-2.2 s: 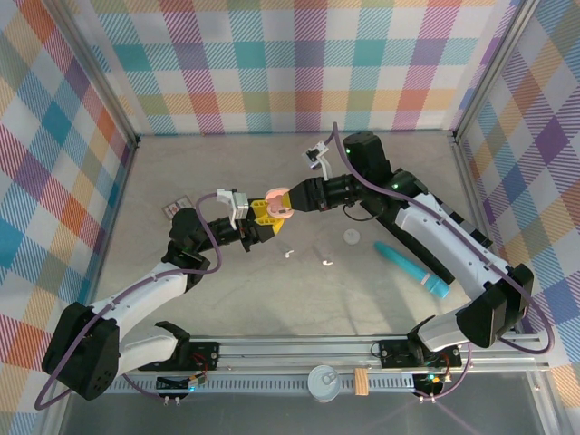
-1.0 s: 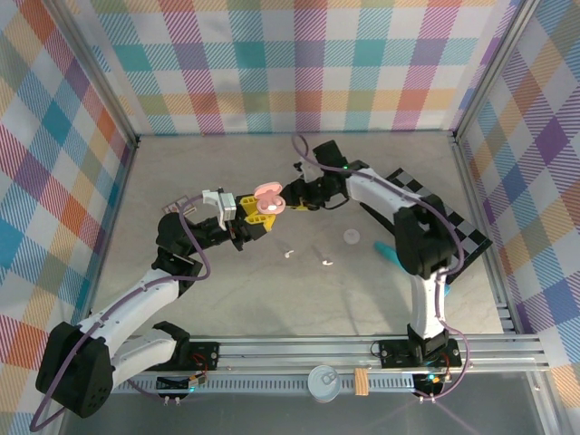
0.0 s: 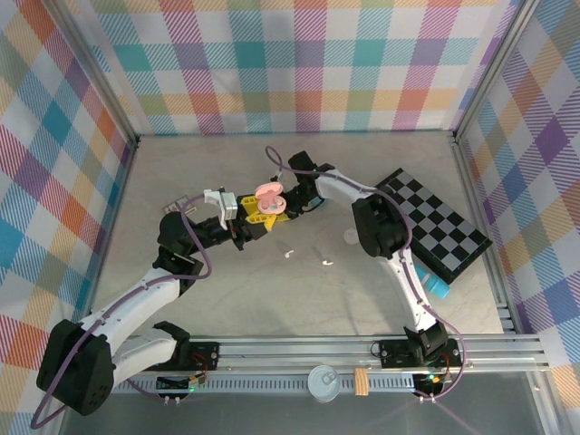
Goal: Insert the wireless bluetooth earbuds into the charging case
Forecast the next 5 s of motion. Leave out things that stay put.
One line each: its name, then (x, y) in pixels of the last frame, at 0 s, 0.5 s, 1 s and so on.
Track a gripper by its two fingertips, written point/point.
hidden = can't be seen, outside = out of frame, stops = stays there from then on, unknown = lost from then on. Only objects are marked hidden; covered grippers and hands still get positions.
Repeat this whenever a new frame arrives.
pink earbud: hidden hidden hidden hidden hidden (279, 230) (304, 211) (314, 204) hidden hidden hidden
robot's right gripper: (262, 218)/(271, 220) (260, 227)/(269, 227) (259, 230)/(267, 230) (261, 230)/(267, 230) (263, 229)/(266, 229) (276, 229)/(280, 229) (301, 207)/(305, 207) (314, 199)/(318, 198) (295, 189)/(299, 188) (270, 195)/(274, 193) (269, 197)/(273, 195)

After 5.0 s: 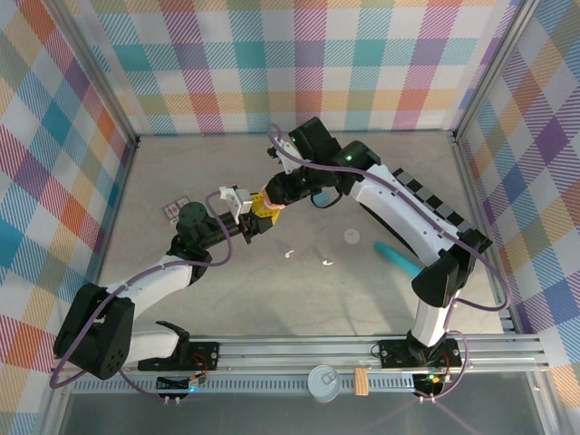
robot's left gripper: (272, 200)/(277, 208) (271, 199)/(277, 207) (271, 200)/(277, 208) (270, 200)/(276, 208) (269, 195)/(274, 204) (267, 196)/(272, 205) (266, 195)/(272, 204) (266, 189)/(272, 198) (265, 188)/(270, 197) (262, 186)/(272, 201) (258, 195)/(278, 223)
robot's right gripper: (269, 197)/(273, 195) (268, 199)/(272, 197) (267, 200)/(271, 198) (266, 202)/(277, 197) (276, 189)/(292, 182) (269, 175)/(287, 169) (276, 189)/(294, 187) (265, 193)/(276, 199) (260, 189)/(265, 196) (261, 192)/(265, 196) (282, 184)/(288, 188)

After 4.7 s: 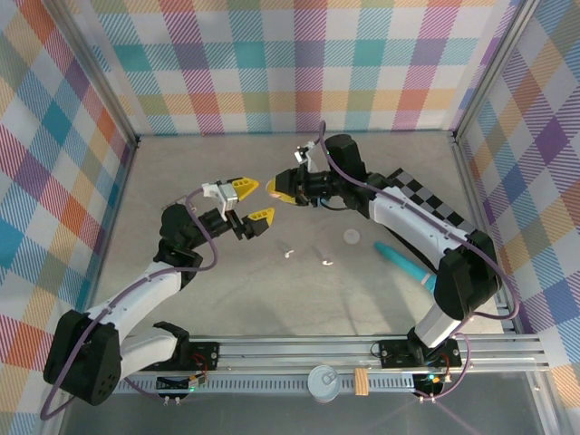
round white charging case: (352, 237) (352, 237) (352, 237) (352, 237) (352, 237) (352, 237) (344, 237) (341, 237) stops
robot's left gripper: (258, 184)/(272, 208) (257, 212)/(278, 238) (257, 218)/(278, 242) (258, 219)/(279, 243) (260, 219)/(281, 243) (268, 216)/(287, 240) (269, 215)/(288, 239) (269, 214)/(288, 238) (270, 214)/(289, 239) (270, 214)/(289, 239) (254, 215)/(279, 227)
robot's right gripper: (271, 188)/(275, 193) (284, 191)/(291, 194) (277, 203)/(284, 206) (276, 201)/(294, 205) (314, 205)/(341, 208) (341, 225)/(366, 228) (329, 230)/(350, 230) (317, 227)/(339, 227) (328, 235)/(350, 234) (329, 242)/(346, 239) (329, 235)/(342, 231)

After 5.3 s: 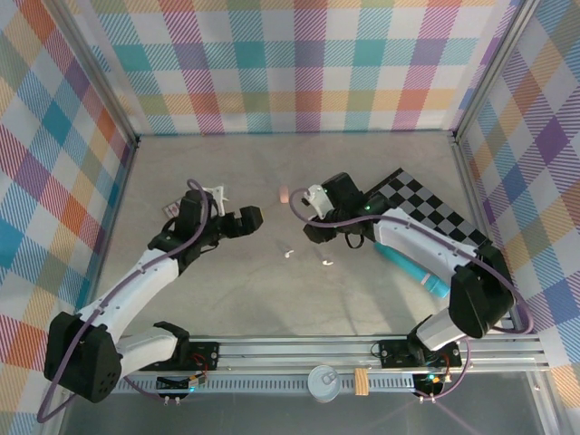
round white charging case: hidden (295, 227) (292, 226) (289, 224) (287, 215) (288, 207) (290, 205) (289, 205) (294, 210) (290, 217) (289, 219)
robot's left gripper: (233, 220)/(259, 214) (262, 236)/(275, 225) (284, 236)/(291, 230) (289, 234)/(291, 232) (284, 217)/(286, 218) (289, 206)/(289, 208) (290, 206)/(290, 209) (290, 199)/(290, 217) (287, 210)/(292, 233) (292, 218)/(294, 231) (294, 222)/(294, 226)
robot's right gripper: (310, 230)/(320, 221) (292, 237)/(298, 225) (286, 241)/(291, 228) (284, 243)/(292, 224) (308, 221)/(312, 205) (299, 213)/(298, 205) (295, 209)/(294, 203) (293, 206)/(293, 203) (298, 213)/(298, 209) (295, 220)/(295, 216) (294, 220)/(294, 215)

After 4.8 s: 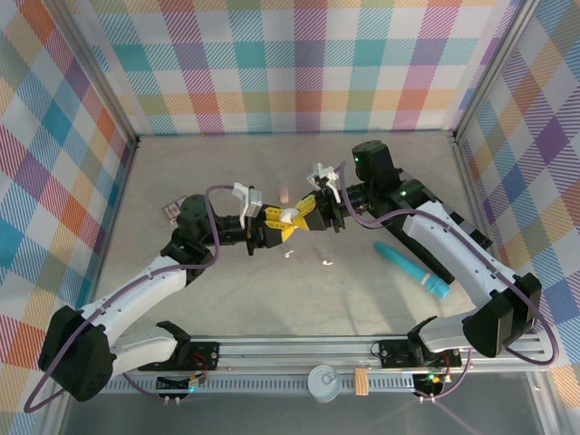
round white charging case: (289, 218) (289, 219) (285, 224) (280, 231) (275, 240) (273, 244) stops
robot's left gripper: (294, 221)/(294, 228) (293, 224)/(294, 229) (288, 229)/(289, 234) (281, 235)/(282, 240) (275, 245)/(276, 250) (273, 250)/(274, 255) stops
robot's right gripper: (294, 221)/(294, 217) (292, 218)/(293, 206) (291, 214)/(294, 196) (310, 199)/(326, 191) (320, 241)/(334, 238) (318, 261)/(328, 255) (326, 257)/(335, 251) (326, 252)/(337, 246) (325, 262)/(334, 256) stops

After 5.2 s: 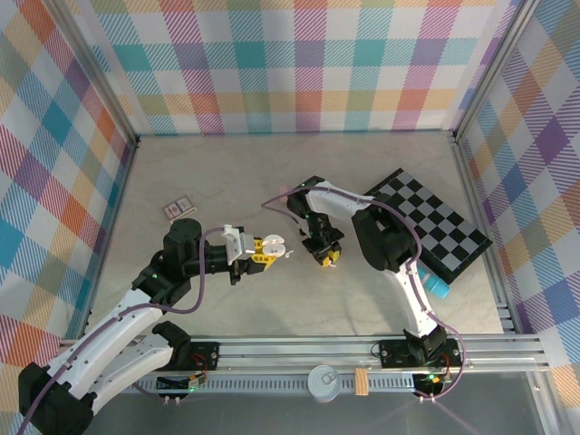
round white charging case: (274, 247) (275, 241) (285, 231) (299, 224) (306, 212) (306, 210) (304, 206) (301, 205) (288, 213) (275, 221) (278, 225)
white earbud: (332, 263) (327, 241) (321, 220) (314, 214) (310, 212) (311, 211) (310, 209) (307, 209) (294, 215) (282, 222) (285, 226)
robot's left gripper: (274, 251)/(275, 256) (276, 246)/(277, 251) (286, 237)/(288, 241) (300, 229)/(302, 233) (309, 216)/(311, 220) (308, 214)/(310, 218) (307, 212)/(309, 216) (307, 209)/(310, 212) (287, 216)/(290, 219) (278, 226)/(281, 230) (281, 230)/(284, 234)
robot's right gripper: (328, 264)/(333, 261) (324, 240)/(329, 237) (316, 216)/(320, 214) (310, 208)/(314, 207) (309, 207)/(312, 206) (309, 206)/(312, 205) (309, 204)/(314, 203) (311, 202)/(324, 199) (324, 203)/(343, 198) (297, 216)/(313, 215) (275, 234)/(289, 234)

